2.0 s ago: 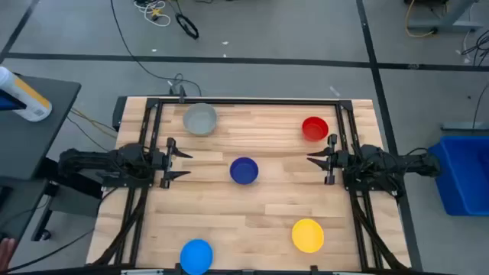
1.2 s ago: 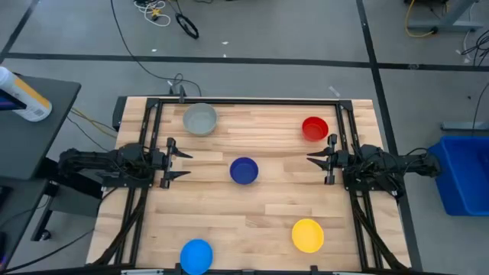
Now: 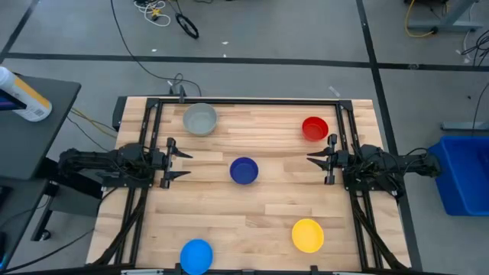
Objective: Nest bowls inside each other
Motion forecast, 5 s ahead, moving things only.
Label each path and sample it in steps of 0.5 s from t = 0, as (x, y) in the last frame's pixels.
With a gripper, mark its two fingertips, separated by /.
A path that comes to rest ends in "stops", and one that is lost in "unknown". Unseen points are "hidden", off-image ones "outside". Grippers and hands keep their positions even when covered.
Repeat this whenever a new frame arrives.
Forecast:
red bowl: (315, 128) (315, 128) (315, 128) (315, 128) (315, 128) (315, 128) (315, 128) (315, 128) (315, 128) (309, 127) (285, 122)
robot's left gripper: (193, 158)/(191, 172) (193, 158)/(191, 172) (191, 154)/(189, 168) (190, 143)/(192, 156) (191, 144)/(192, 157) (191, 145)/(193, 157) stops
robot's right gripper: (307, 159)/(307, 155) (307, 158)/(307, 155) (308, 158)/(308, 155) (304, 163)/(304, 160) (292, 168)/(292, 160) (278, 152)/(281, 144) (298, 140)/(303, 132) (303, 137)/(309, 131) (303, 139)/(309, 133) (301, 137)/(302, 136) (279, 128)/(279, 128)

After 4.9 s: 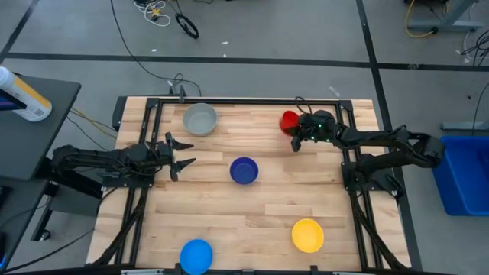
red bowl: (291, 123) (261, 118) (217, 115) (202, 111) (203, 109) (205, 112) (208, 112) (206, 115) (205, 117) stops
robot's right gripper: (283, 130)/(283, 130) (255, 127)/(255, 127) (213, 125)/(213, 125) (197, 119)/(197, 119) (199, 117)/(199, 117) (200, 119)/(200, 119) (204, 120)/(204, 120) (204, 120)/(205, 118) (203, 125)/(205, 118) (194, 131)/(196, 122) (215, 150)/(214, 141)

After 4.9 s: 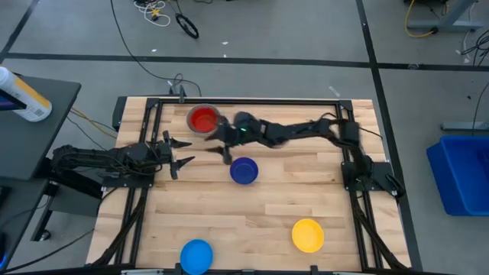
dark blue bowl: (244, 170) (244, 170) (244, 170) (244, 170) (244, 170) (244, 170) (239, 164) (234, 157) (224, 144) (200, 115) (199, 115)
robot's right gripper: (206, 149)/(206, 140) (244, 173)/(243, 163) (244, 175)/(244, 164) (246, 176)/(245, 165) (245, 161)/(246, 152) (248, 162)/(249, 153) (248, 167)/(249, 160) (243, 158)/(243, 158) (226, 134)/(226, 134) (206, 101)/(206, 101) (207, 107)/(207, 107)

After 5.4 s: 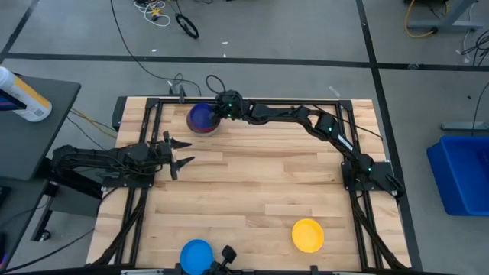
robot's right gripper: (211, 107)/(211, 107) (211, 107)/(211, 107) (209, 110)/(213, 107) (206, 110)/(211, 106) (209, 111)/(213, 108) (210, 112)/(211, 111) (208, 118)/(209, 117) (194, 143)/(195, 142) (240, 180)/(240, 179) (288, 197)/(289, 188) (305, 220)/(308, 210)

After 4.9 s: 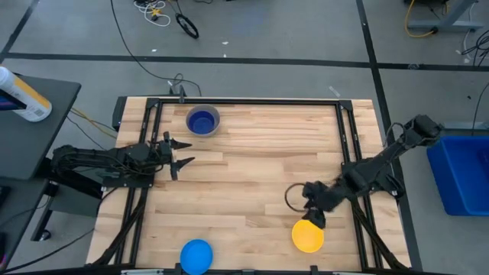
yellow bowl: (308, 235) (308, 235) (307, 235) (299, 231) (280, 211) (244, 168) (217, 133) (204, 113) (202, 109) (200, 115) (201, 116)
robot's right gripper: (303, 217)/(305, 207) (312, 221)/(316, 211) (310, 224)/(314, 215) (309, 225)/(310, 221) (284, 201)/(284, 200) (247, 150)/(247, 150) (220, 119)/(220, 119) (211, 104)/(211, 103) (212, 101)/(212, 101) (206, 108)/(206, 108) (209, 108)/(209, 108)

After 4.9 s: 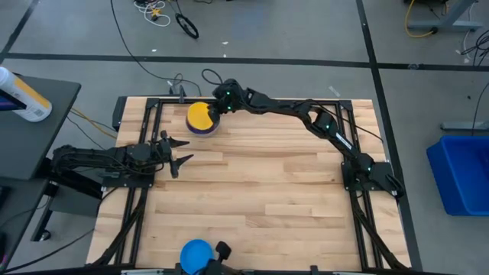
robot's right gripper: (208, 108)/(208, 108) (212, 109)/(212, 109) (211, 111)/(212, 110) (209, 113)/(213, 107) (192, 127)/(193, 119) (220, 139)/(216, 129) (272, 174)/(269, 163) (289, 184)/(286, 172) (308, 180)/(305, 169) (310, 170)/(309, 159) (304, 163)/(305, 152)

